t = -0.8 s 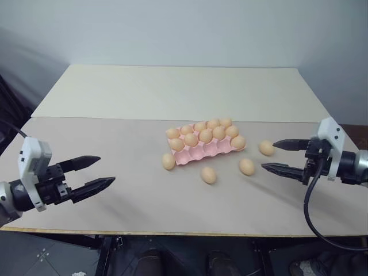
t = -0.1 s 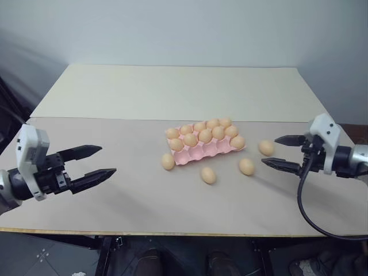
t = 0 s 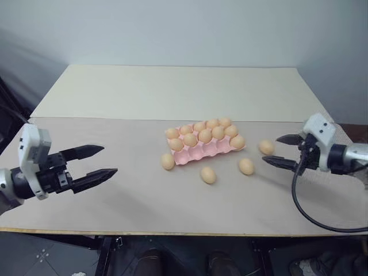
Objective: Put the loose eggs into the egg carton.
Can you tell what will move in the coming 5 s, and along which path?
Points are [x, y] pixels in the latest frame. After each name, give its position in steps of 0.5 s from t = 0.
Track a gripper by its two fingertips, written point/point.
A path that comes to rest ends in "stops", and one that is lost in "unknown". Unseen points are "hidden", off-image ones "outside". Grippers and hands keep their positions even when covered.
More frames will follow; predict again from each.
beige egg: [266, 148] [266, 146] [234, 138] [222, 141] [221, 144] [221, 144] [222, 144] [222, 144] [223, 145] [225, 145] [226, 145]
beige egg: [247, 167] [245, 166] [245, 166] [245, 166] [243, 165] [243, 165] [242, 162] [224, 154] [209, 147] stops
left gripper: [105, 148]/[118, 169] [108, 145]/[121, 167] [110, 143]/[123, 165] [110, 142]/[123, 164] [97, 146]/[110, 168] [98, 149]/[110, 171] [106, 149]/[118, 172] [105, 147]/[117, 170] [101, 147]/[114, 169] [104, 150]/[118, 170] [131, 152]/[146, 169]
right gripper: [276, 140]/[262, 158] [269, 140]/[254, 150] [238, 133]/[225, 143] [231, 125]/[217, 139] [261, 138]/[247, 156] [264, 152]/[251, 169] [247, 155]/[234, 167] [229, 146]/[216, 157] [225, 137]/[211, 150] [258, 136]/[243, 155] [260, 137]/[246, 158]

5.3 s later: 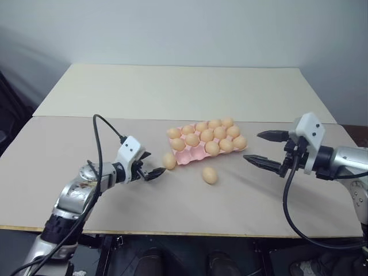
beige egg: [169, 161] [172, 156] [175, 149] [186, 146] [191, 149] [197, 152] stops
beige egg: [210, 175] [210, 175] [211, 175] [210, 175] [209, 175] [209, 175] [209, 175] [210, 175] [210, 175] [210, 171] [198, 162]
left gripper: [151, 154]/[166, 168] [162, 147]/[175, 161] [170, 141]/[180, 155] [184, 138]/[193, 152] [170, 131]/[180, 149] [143, 136]/[154, 157] [177, 144]/[188, 167] [211, 152]/[221, 177] [213, 164]/[221, 183] [217, 167]/[220, 177] [205, 156]/[208, 165]
right gripper: [256, 135]/[243, 156] [256, 135]/[242, 156] [256, 136]/[241, 157] [255, 137]/[240, 158] [254, 135]/[240, 157] [254, 135]/[240, 156] [258, 136]/[245, 158] [263, 137]/[250, 159] [265, 134]/[251, 157] [266, 130]/[251, 152] [266, 129]/[250, 152]

